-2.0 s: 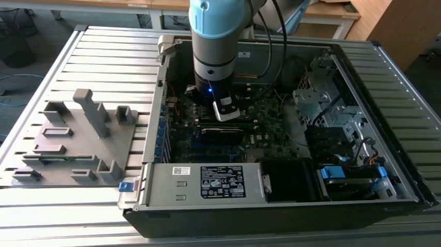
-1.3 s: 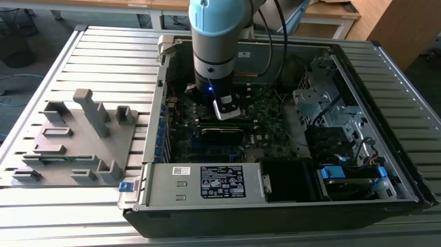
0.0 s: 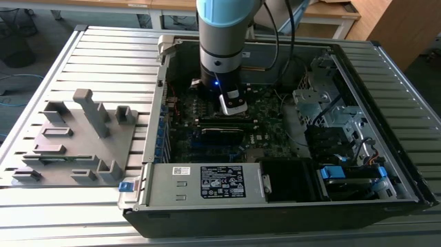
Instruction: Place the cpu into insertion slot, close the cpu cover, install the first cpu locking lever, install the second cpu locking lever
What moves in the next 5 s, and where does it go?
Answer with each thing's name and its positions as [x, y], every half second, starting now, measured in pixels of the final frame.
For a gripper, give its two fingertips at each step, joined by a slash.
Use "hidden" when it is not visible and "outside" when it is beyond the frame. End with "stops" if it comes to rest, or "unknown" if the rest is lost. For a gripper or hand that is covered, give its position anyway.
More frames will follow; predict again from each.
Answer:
gripper: [218, 110]/[218, 110] [224, 110]/[224, 110] [227, 108]/[227, 108] [228, 106]/[228, 106] [229, 105]/[229, 105] stops

